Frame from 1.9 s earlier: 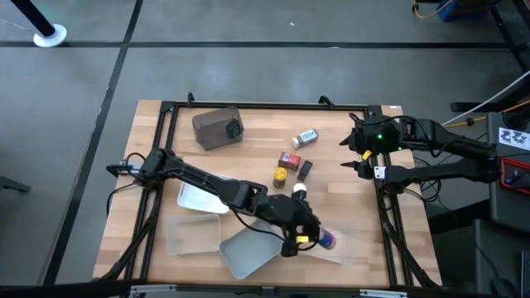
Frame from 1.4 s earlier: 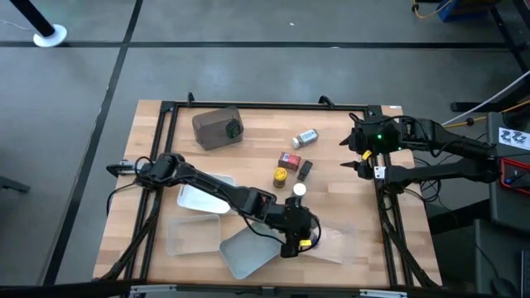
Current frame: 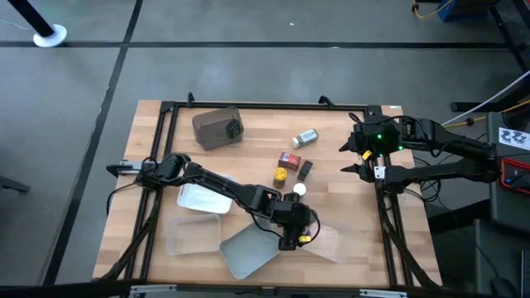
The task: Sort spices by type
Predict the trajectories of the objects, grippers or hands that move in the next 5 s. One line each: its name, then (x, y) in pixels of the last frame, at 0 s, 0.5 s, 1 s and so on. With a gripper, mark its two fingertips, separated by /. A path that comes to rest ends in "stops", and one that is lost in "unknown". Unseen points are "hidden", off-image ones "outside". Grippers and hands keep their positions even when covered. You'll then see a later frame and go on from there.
robot's left gripper: (304, 221)/(304, 233) (303, 222)/(301, 235) (302, 222)/(301, 235) (303, 222)/(301, 235) (305, 224)/(303, 236) (305, 222)/(303, 238) (306, 221)/(304, 238) (306, 204)/(306, 220) (305, 178)/(307, 193) (302, 181)/(303, 197) (301, 182)/(302, 197)

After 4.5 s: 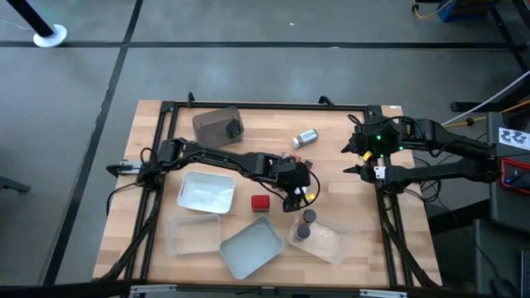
white-capped spice bottle: (299, 191) (299, 191) (299, 191) (300, 191) (301, 186) (285, 214) (273, 236) hidden hidden hidden hidden
robot's left gripper: (302, 181)/(303, 197) (301, 182)/(302, 197) (301, 183)/(301, 194) (302, 183)/(303, 194) (301, 179)/(302, 190) (284, 207)/(284, 219) (267, 233)/(267, 247) (266, 229)/(267, 241) stops
robot's right gripper: (343, 171)/(342, 153) (343, 171)/(342, 153) (343, 171)/(342, 153) (343, 171)/(342, 153) (343, 171)/(342, 153) (343, 171)/(342, 153) (343, 170)/(342, 152) (338, 157)/(340, 138) (323, 157)/(320, 139) (320, 148)/(316, 131) (318, 140)/(315, 125)

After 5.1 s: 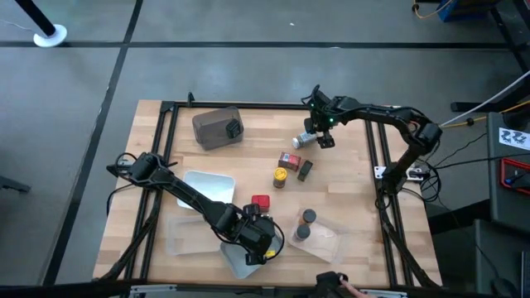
white-capped spice bottle with pale label: (306, 138) (306, 138) (306, 139) (307, 140) (311, 135) (316, 131) (319, 146) (319, 155) (317, 159) (317, 163) (317, 163)
robot's left gripper: (266, 228)/(267, 243) (266, 228)/(267, 243) (266, 229)/(268, 245) (267, 230)/(268, 246) (275, 219)/(276, 235) (285, 184)/(288, 199) (293, 146)/(299, 158) (305, 147)/(308, 161) (309, 154)/(311, 169) (316, 153)/(318, 169) (314, 154)/(317, 169)
robot's right gripper: (317, 140)/(314, 125) (313, 144)/(310, 130) (314, 146)/(312, 133) (316, 146)/(315, 137) (320, 143)/(320, 134) (323, 135)/(323, 125) (326, 156)/(324, 145) (326, 167)/(324, 157) (325, 168)/(324, 157) (325, 173)/(323, 162) (322, 172)/(320, 161)

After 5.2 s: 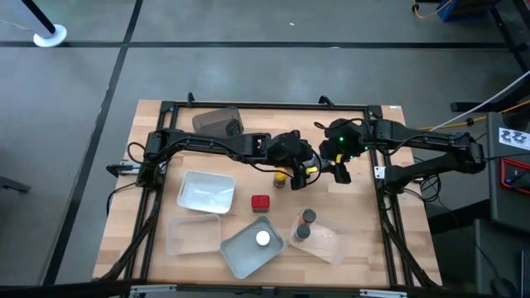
white-capped spice bottle with pale label: (316, 163) (315, 163) (309, 164) (278, 188) hidden hidden hidden hidden hidden hidden hidden
robot's left gripper: (315, 155)/(317, 170) (316, 156)/(318, 167) (310, 159)/(312, 169) (278, 177)/(278, 189) (246, 223)/(246, 236) (242, 237)/(243, 248) (245, 238)/(246, 249) (246, 236)/(247, 248) (247, 237)/(248, 249) stops

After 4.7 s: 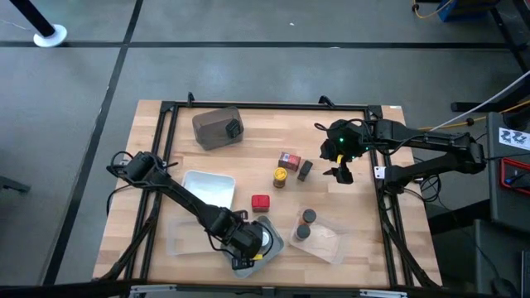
robot's left gripper: (250, 238)/(251, 250) (250, 239)/(251, 251) (249, 239)/(251, 252) (249, 238)/(251, 255) (245, 242)/(247, 258) (246, 232)/(247, 248) (272, 213)/(274, 229) (283, 168)/(290, 183) (280, 164)/(288, 178) (281, 167)/(288, 181) (280, 169)/(287, 182)
robot's right gripper: (324, 174)/(321, 157) (324, 174)/(321, 157) (324, 174)/(321, 157) (324, 174)/(321, 157) (324, 174)/(321, 158) (327, 175)/(324, 159) (328, 175)/(325, 159) (338, 174)/(335, 158) (344, 170)/(342, 153) stops

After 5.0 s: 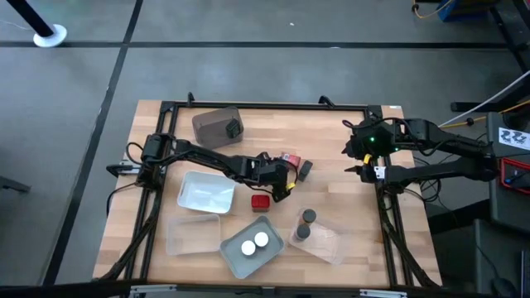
yellow-capped spice jar: hidden hidden hidden (221, 219) (214, 223) (208, 230) (210, 233) hidden hidden (215, 238) hidden
robot's left gripper: (280, 169)/(287, 182) (281, 171)/(286, 180) (274, 169)/(280, 179) (237, 203)/(242, 214) (206, 216)/(214, 225) (206, 221)/(215, 229) (207, 222)/(217, 230) (208, 224)/(219, 233) (207, 222)/(217, 232) (212, 222)/(221, 233) (214, 226)/(223, 238)

